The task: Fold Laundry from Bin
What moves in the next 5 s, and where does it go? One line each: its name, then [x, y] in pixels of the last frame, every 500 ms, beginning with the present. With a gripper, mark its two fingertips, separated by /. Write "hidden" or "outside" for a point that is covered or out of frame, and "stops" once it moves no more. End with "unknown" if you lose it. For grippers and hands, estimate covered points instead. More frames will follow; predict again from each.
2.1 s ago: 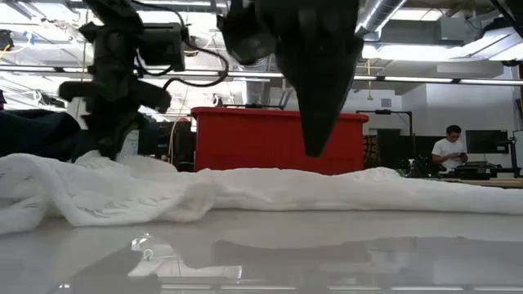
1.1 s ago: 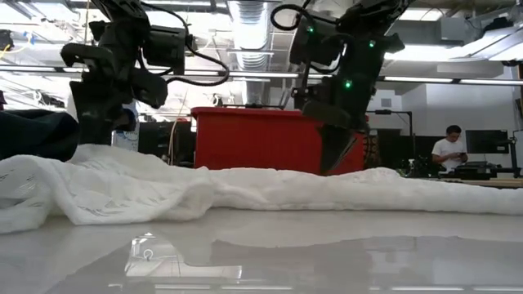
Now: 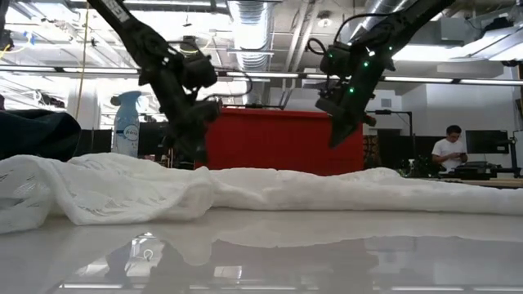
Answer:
robot's left gripper: [209, 162]/[209, 162] [196, 172]/[196, 172] [179, 174]/[179, 174] [178, 175]/[178, 175] [171, 187]/[171, 187] [183, 169]/[183, 169] [210, 63]/[210, 63] outside [153, 45]/[129, 30] [78, 46]/[33, 22] [49, 40]/outside
robot's right gripper: [331, 148]/[331, 148] [347, 172]/[347, 172] [357, 180]/[358, 180] [357, 179]/[357, 179] [359, 179]/[359, 179] [365, 169]/[365, 169] [383, 74]/[383, 75] [500, 29]/[490, 43] outside/[521, 64] outside outside

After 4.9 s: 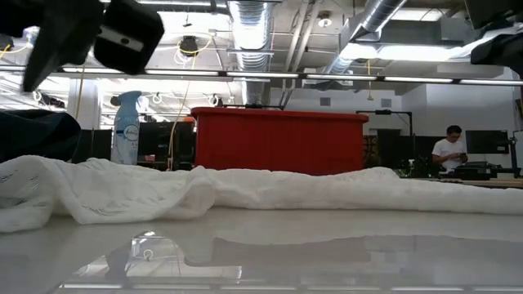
white garment: [237, 190] [237, 190] [237, 190] [240, 187] [243, 184] [267, 176] [312, 164] [313, 165] [308, 172] [304, 182] [302, 182]
robot's left gripper: [41, 58]/outside [69, 108]/outside [82, 159]/outside [72, 184]/[4, 178] [41, 180]/[41, 180] [145, 48]/[145, 48] [189, 87]/[189, 87] [197, 108]/[197, 108] [195, 129]/[195, 129] [190, 150]/[190, 150] [190, 128]/[184, 127]
robot's right gripper: outside outside outside outside outside outside [479, 119]/[479, 119] [449, 127]/[450, 127] [435, 136]/[435, 136] [431, 172]/[431, 172] [409, 155]/[411, 155]

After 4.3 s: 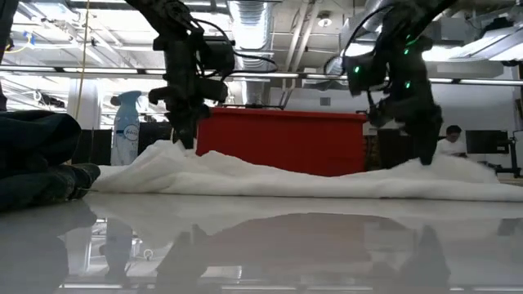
white garment: [304, 181] [303, 182] [302, 182] [301, 183] [301, 183] [300, 183] [298, 183] [296, 183] [290, 181] stops
robot's left gripper: [193, 148]/[193, 148] [176, 144]/[173, 143] [195, 83]/[195, 76] [133, 88]/[129, 85] [117, 131]/[111, 132] [112, 157]/[104, 160] [103, 176]/[99, 178] [94, 171]/[94, 171] [103, 134]/[103, 134] [98, 130]/[98, 130] [76, 147]/[76, 147]
robot's right gripper: [434, 162]/[435, 162] [417, 163]/[418, 163] [406, 145]/[409, 145] [393, 137]/[397, 138] [385, 136]/[390, 137] [385, 136]/[389, 137] [384, 135]/[389, 137] [373, 130]/[377, 133] [352, 116]/[354, 121] [373, 157]/[374, 158] [405, 185]/[405, 185]

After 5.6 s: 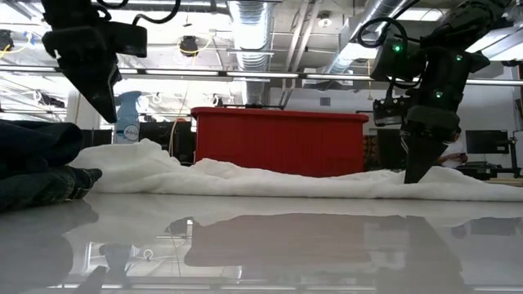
robot's left gripper: [118, 119]/[117, 118] [124, 140]/[122, 143] [123, 148]/[123, 148] [104, 161]/[104, 161] [99, 170]/[100, 170] [122, 146]/[127, 146] [224, 103]/[230, 96] [249, 159]/[255, 152] [235, 182]/[240, 177] [235, 158]/[239, 154] [232, 159]/[235, 156]
robot's right gripper: [409, 187]/[409, 188] [408, 187]/[408, 187] [409, 187]/[409, 188] [420, 193]/[420, 193] [430, 199]/[430, 199] [425, 197]/[425, 198] [414, 168]/[412, 169] [449, 166]/[446, 165] [445, 163]/[445, 161] [437, 153]/[436, 153] [450, 170]/[450, 169]

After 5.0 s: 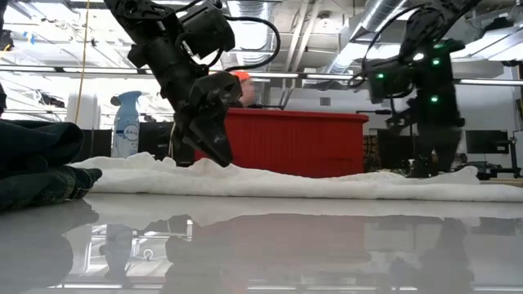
robot's left gripper: [232, 159]/[235, 156] [203, 90]/[207, 87] [165, 52]/[171, 43] [160, 54]/[166, 45] [159, 55]/[165, 45] [159, 55]/[165, 46] [159, 55]/[165, 46] [161, 76]/[168, 65] [142, 122]/[149, 112] [108, 178]/[118, 172] [109, 179]/[119, 172]
robot's right gripper: [450, 170]/[450, 169] [342, 121]/[343, 122] [242, 99]/[244, 105] [214, 149]/[212, 146] [210, 164]/[210, 157] [208, 162]/[207, 156] [211, 161]/[211, 161] [219, 153]/[219, 153] [227, 148]/[227, 148] [228, 152]/[230, 154] [204, 122]/[211, 125]

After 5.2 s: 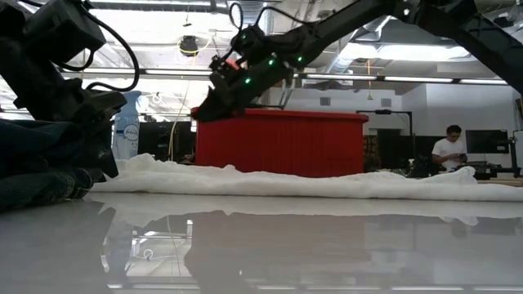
robot's left gripper: [109, 179]/[119, 172] [107, 179]/[118, 172] [105, 180]/[116, 173] [105, 180]/[116, 173] [99, 183]/[110, 177] [99, 183]/[109, 176] [111, 161]/[119, 157] [89, 191]/[94, 190] [85, 195]/[88, 194] [84, 194]/[87, 193] [88, 192]/[91, 191]
robot's right gripper: [193, 118]/[200, 121] [168, 145]/[177, 148] [167, 165]/[174, 167] [174, 164]/[175, 164] [187, 165]/[187, 165] [192, 168]/[194, 168] [188, 162]/[191, 163] [194, 166]/[198, 167] [189, 138]/[191, 140] [231, 141]/[230, 142] [224, 143]/[224, 143]

